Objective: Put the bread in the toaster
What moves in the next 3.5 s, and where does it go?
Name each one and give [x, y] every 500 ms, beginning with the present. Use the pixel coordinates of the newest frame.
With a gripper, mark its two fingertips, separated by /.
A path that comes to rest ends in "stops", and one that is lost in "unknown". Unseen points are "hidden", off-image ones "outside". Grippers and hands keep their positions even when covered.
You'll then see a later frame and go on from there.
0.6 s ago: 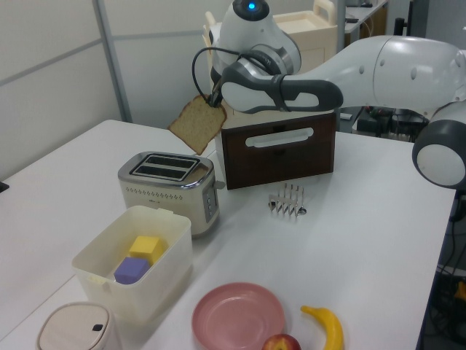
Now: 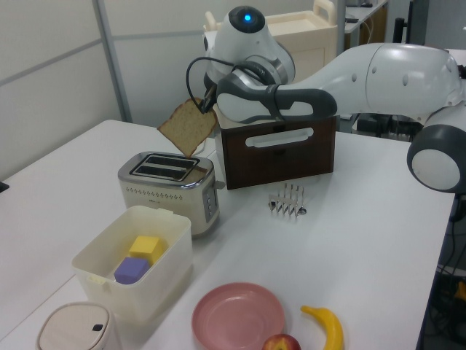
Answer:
slice of bread: [188, 127] [185, 134] [182, 140] [178, 147] [173, 157] [171, 163] stops
gripper: [208, 107]/[207, 108] [205, 112]/[204, 113] [199, 120]/[198, 121] [194, 129]/[194, 130] [194, 131]/[188, 139] [199, 117]/[185, 137] [212, 120]/[195, 143] [230, 139]/[213, 161]

